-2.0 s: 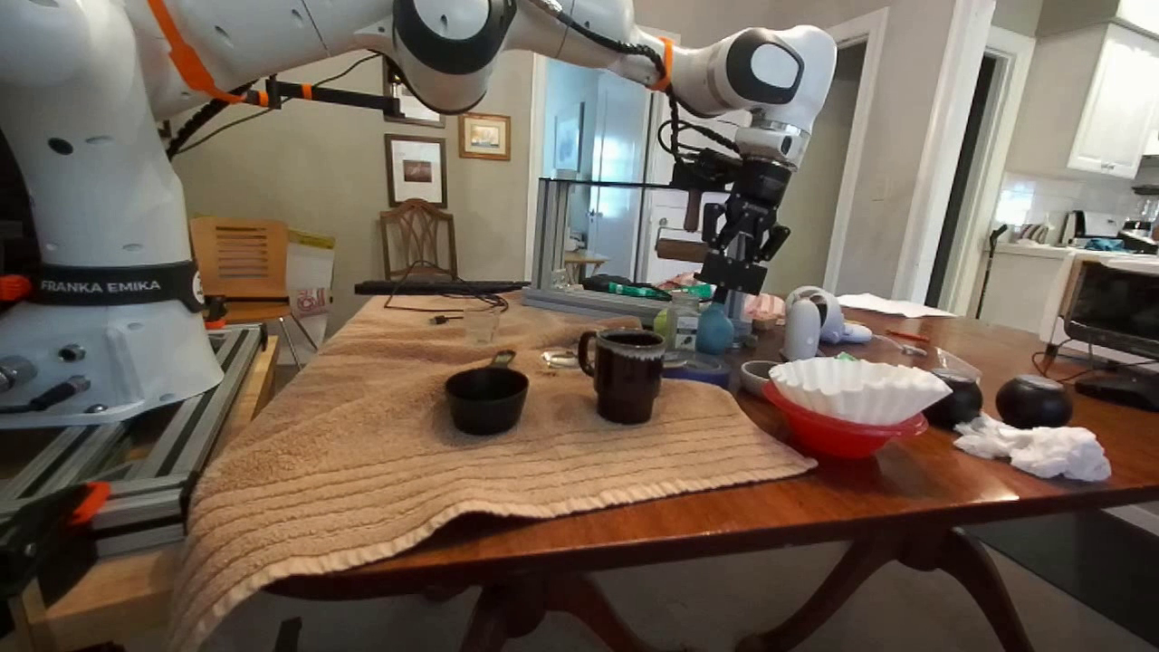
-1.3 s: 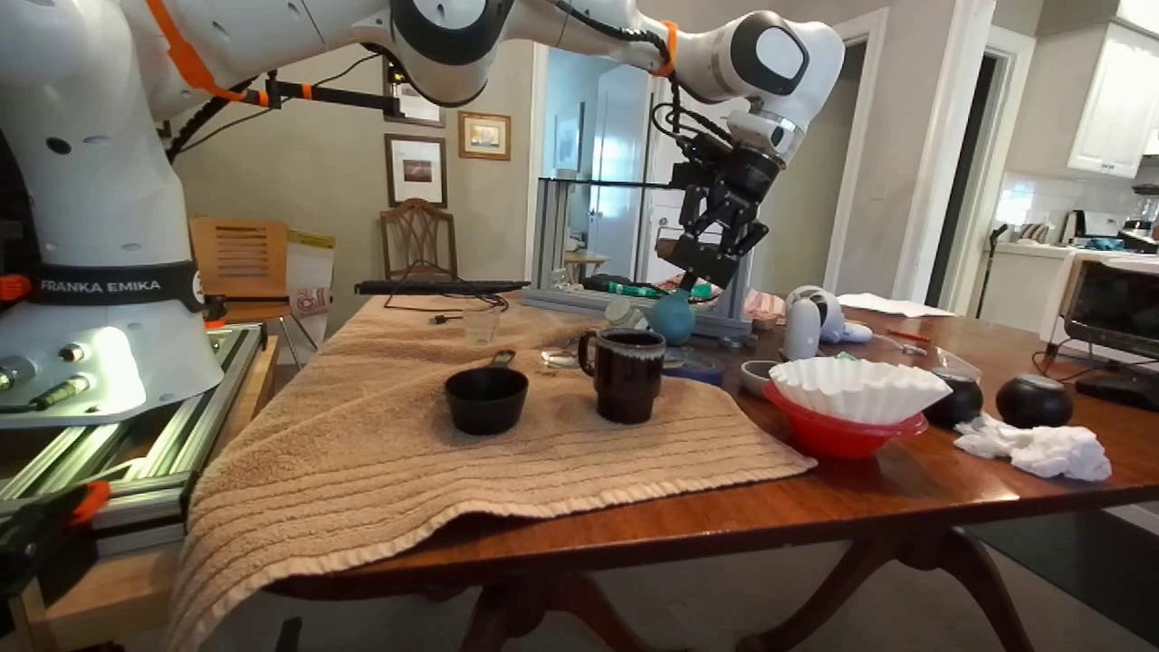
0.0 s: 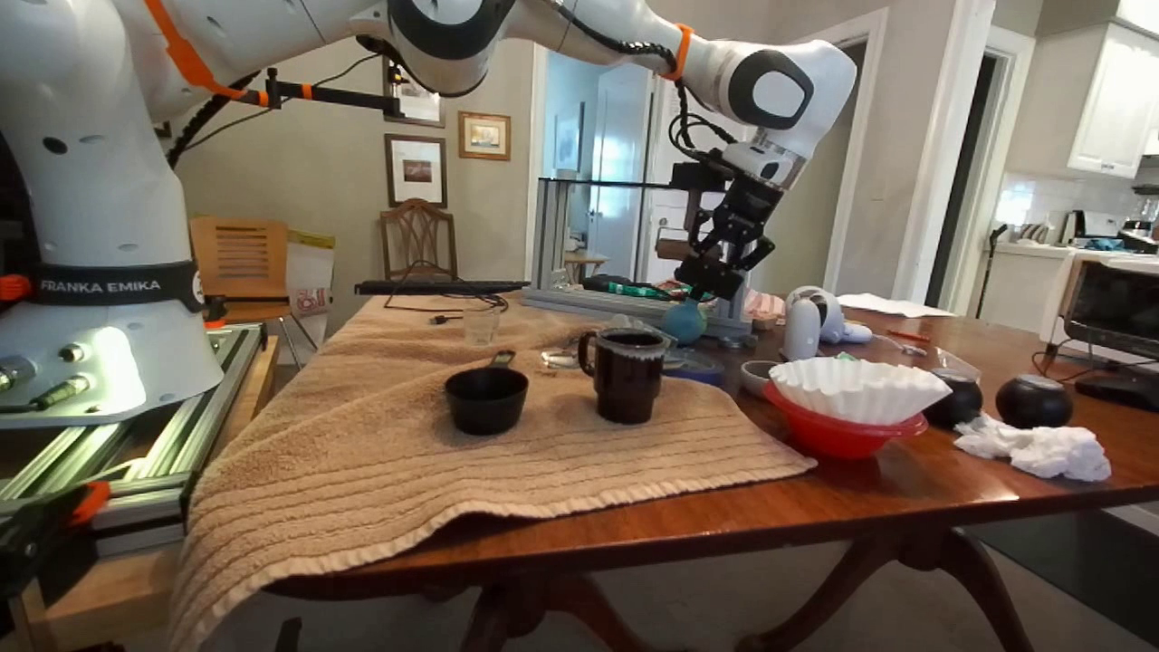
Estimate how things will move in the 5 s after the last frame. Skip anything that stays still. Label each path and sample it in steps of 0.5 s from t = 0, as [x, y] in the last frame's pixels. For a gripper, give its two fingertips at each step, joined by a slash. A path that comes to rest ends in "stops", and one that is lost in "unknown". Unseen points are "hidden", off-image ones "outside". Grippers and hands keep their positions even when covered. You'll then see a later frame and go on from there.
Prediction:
blue measuring scoop: [688, 315] [692, 314] [693, 313] [671, 314] [626, 313] [597, 305] [581, 293] [579, 276] [572, 259] [592, 253] [612, 246]
yellow-green ball: [666, 326] [670, 326] [671, 325] [655, 320] [618, 309] [591, 298] [572, 290] [570, 272] [563, 254] [583, 247] [603, 241]
gripper: [694, 276]/[717, 286] [692, 277]/[715, 288] [698, 277]/[722, 285] [681, 281]/[704, 291] [641, 290]/[658, 301] [619, 291]/[634, 300] [608, 282]/[621, 290] [608, 262]/[621, 270] [603, 246]/[615, 254] [607, 246]/[619, 254] [637, 227]/[652, 236]

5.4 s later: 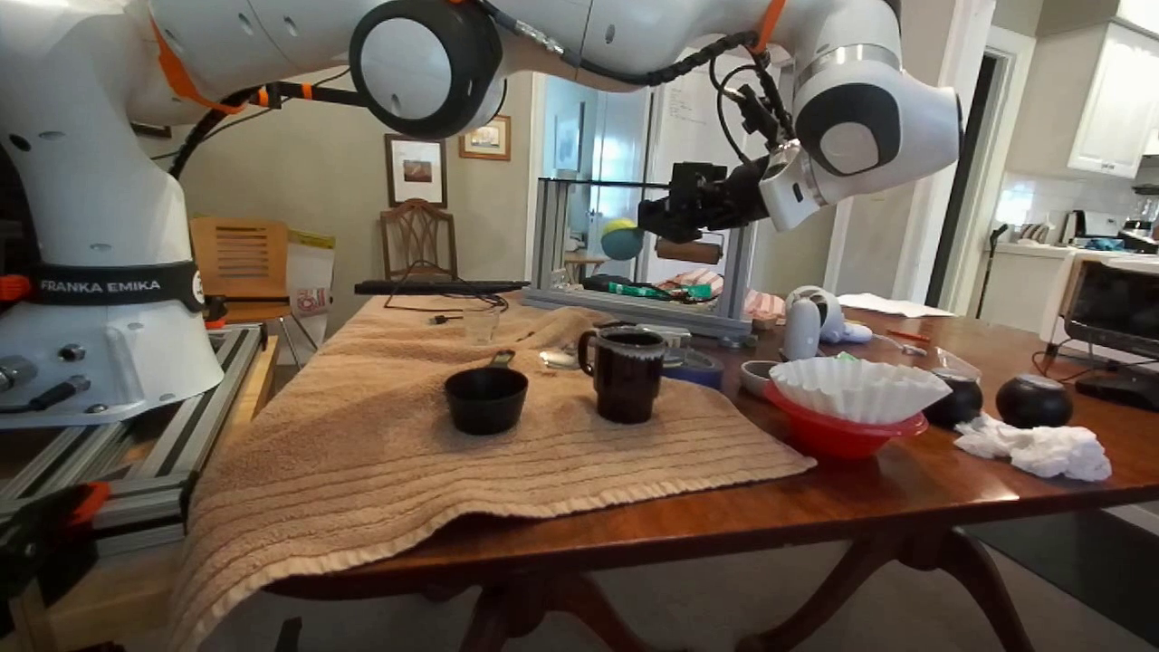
blue measuring scoop: [628, 241] [644, 245] [660, 248] [658, 249] [645, 247] [643, 251] [654, 260] [677, 269] [734, 281] [783, 290] [803, 283]
yellow-green ball: [619, 235] [635, 239] [651, 243] [649, 243] [636, 242] [634, 246] [645, 256] [668, 266] [724, 280] [773, 290] [792, 283]
gripper: [655, 221]/[672, 230] [657, 225]/[674, 234] [676, 226]/[696, 238] [703, 227]/[726, 241] [674, 222]/[695, 237] [680, 234]/[702, 249] [690, 240]/[713, 255] [691, 244]/[714, 260] [754, 257]/[784, 271] [810, 260]/[845, 273] [814, 260]/[850, 273]

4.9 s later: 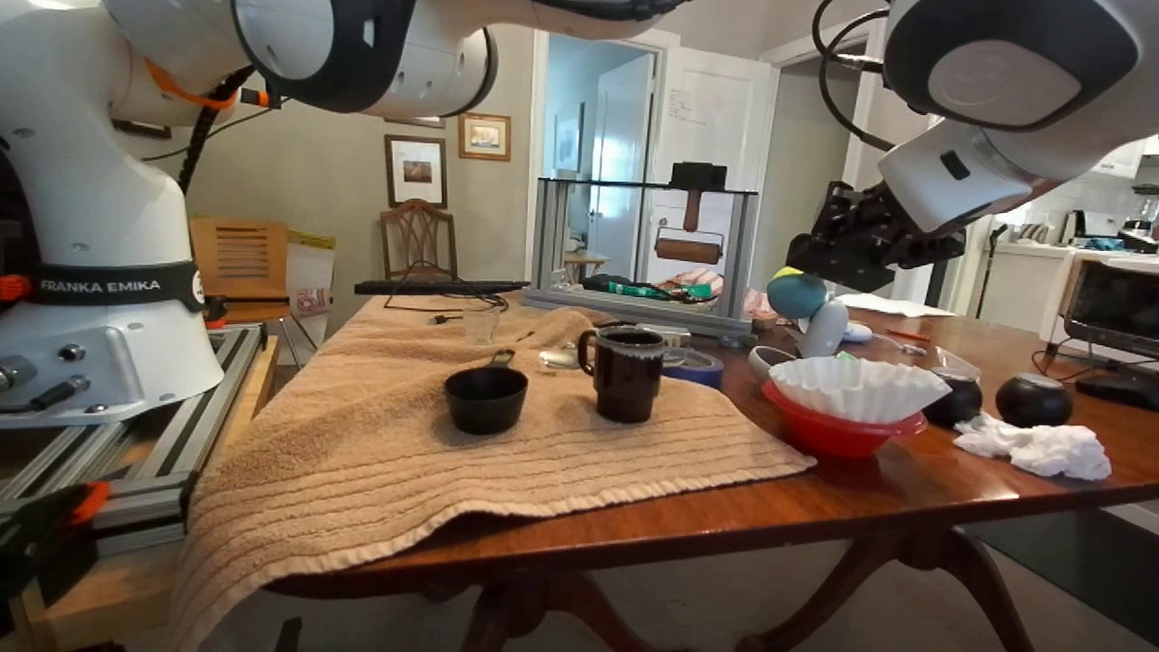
blue measuring scoop: [802, 290] [806, 262] [842, 223] [888, 258] [902, 313] [878, 329] [876, 335] [877, 347] [878, 372] [856, 376] [843, 363]
yellow-green ball: [791, 290] [796, 262] [833, 223] [879, 260] [893, 315] [869, 332] [869, 337] [870, 350] [871, 377] [847, 381] [831, 368]
gripper: [815, 259]/[850, 273] [819, 225]/[855, 239] [856, 181]/[898, 193] [900, 211]/[948, 225] [912, 262]/[965, 279] [889, 276]/[939, 294] [890, 285]/[942, 303] [890, 295]/[942, 314] [895, 319]/[951, 340] [870, 323]/[924, 344] [859, 308]/[910, 323]

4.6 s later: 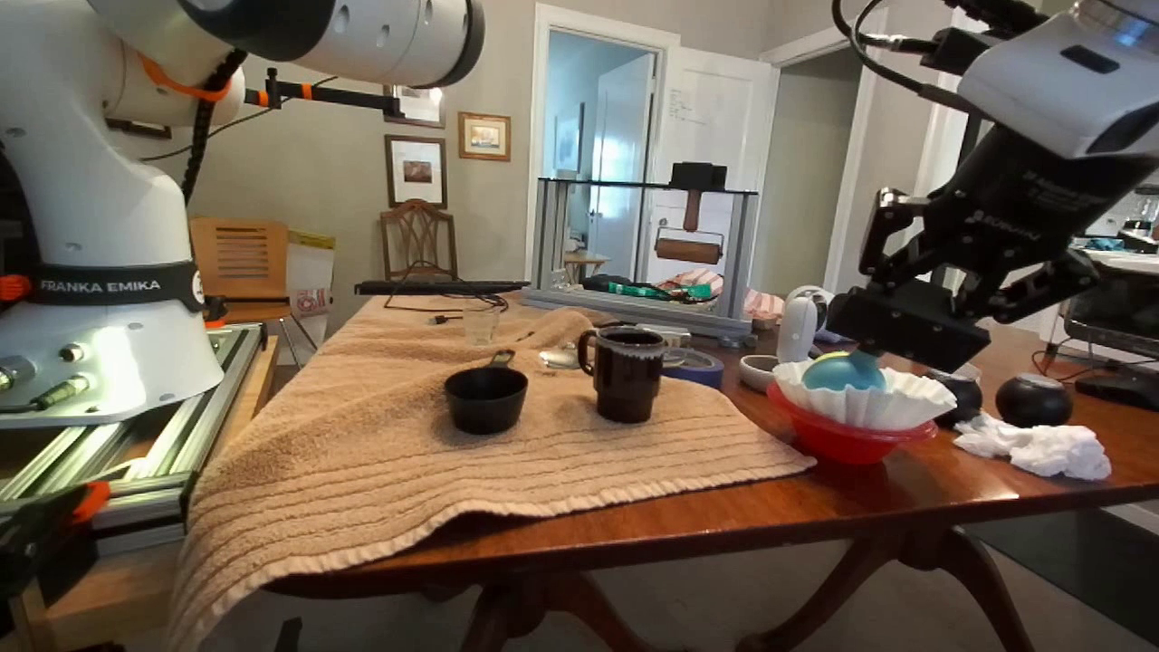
blue measuring scoop: [849, 375] [841, 360] [869, 361] [901, 364] [931, 368] [949, 360] [953, 357] [945, 362] [944, 360] [937, 331] [898, 346]
yellow-green ball: [840, 380] [828, 365] [854, 366] [884, 370] [910, 374] [926, 365] [931, 360] [922, 363] [920, 362] [912, 334] [875, 348]
red bowl: [849, 424] [849, 424] [851, 424] [857, 424] [873, 426] stops
gripper: [866, 320]/[920, 340] [857, 306]/[907, 320] [878, 309]/[924, 313] [908, 313]/[956, 313] [937, 312]/[987, 309] [957, 293]/[1006, 285] [966, 287]/[1016, 278] [957, 290]/[1008, 283] [956, 290]/[1006, 282] [950, 257]/[994, 248] [914, 279]/[948, 270]

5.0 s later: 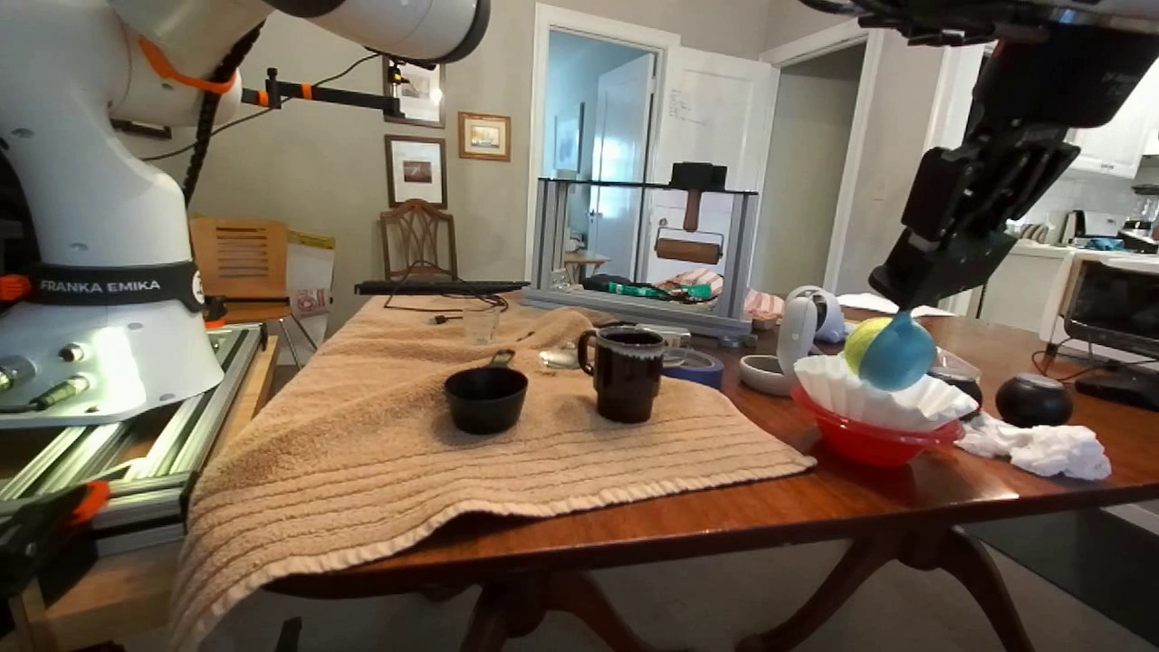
blue measuring scoop: [898, 346] [908, 362] [960, 374] [973, 344] [930, 297] [890, 287] [792, 277] [729, 276] [700, 287] [662, 300] [632, 321]
yellow-green ball: [875, 348] [882, 366] [912, 392] [915, 407] stops
red bowl: [876, 427] [883, 427] [908, 428] [931, 429] stops
white coffee filter: [882, 395] [890, 395] [919, 401] [944, 409] stops
gripper: [914, 279]/[948, 270] [906, 309]/[931, 297] [970, 328]/[986, 309] [992, 298]/[1003, 280] [935, 204]/[949, 193] [922, 221]/[937, 211] [814, 200]/[831, 199] [763, 204]/[780, 207] [735, 253]/[753, 254] [694, 263]/[712, 260] [665, 300]/[682, 296]

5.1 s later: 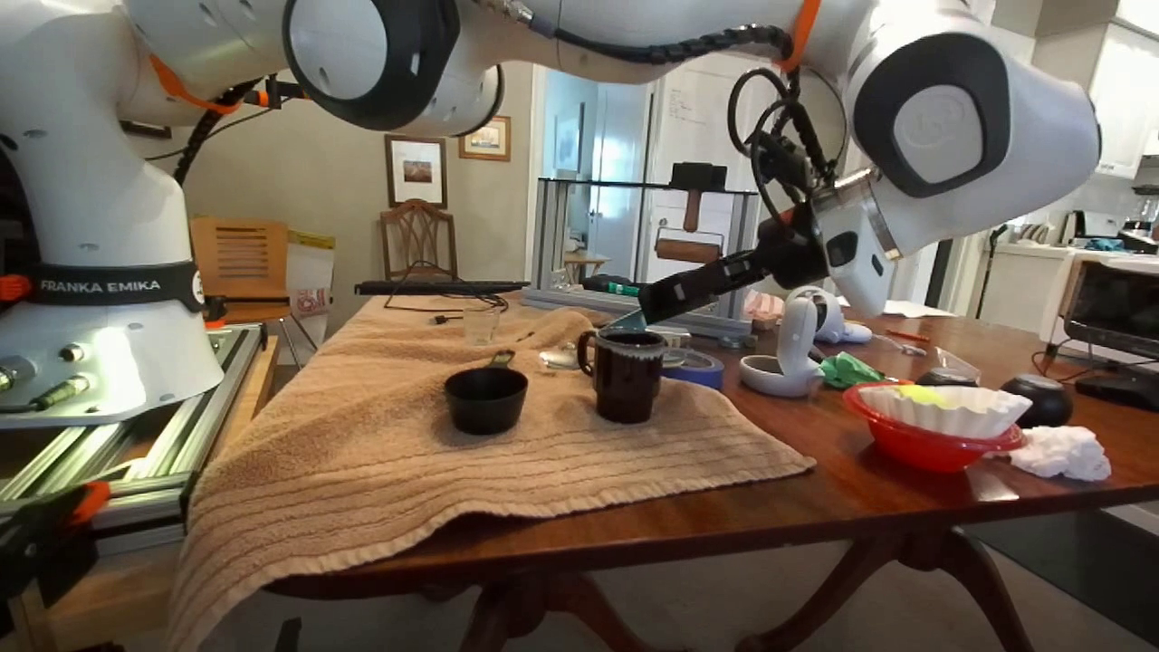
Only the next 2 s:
blue measuring scoop: [628, 324] [579, 326] [554, 320] [540, 325] [534, 339]
gripper: [661, 304]/[678, 300] [614, 313]/[628, 309] [590, 313]/[603, 308] [580, 306]/[596, 298] [619, 269]/[636, 254]

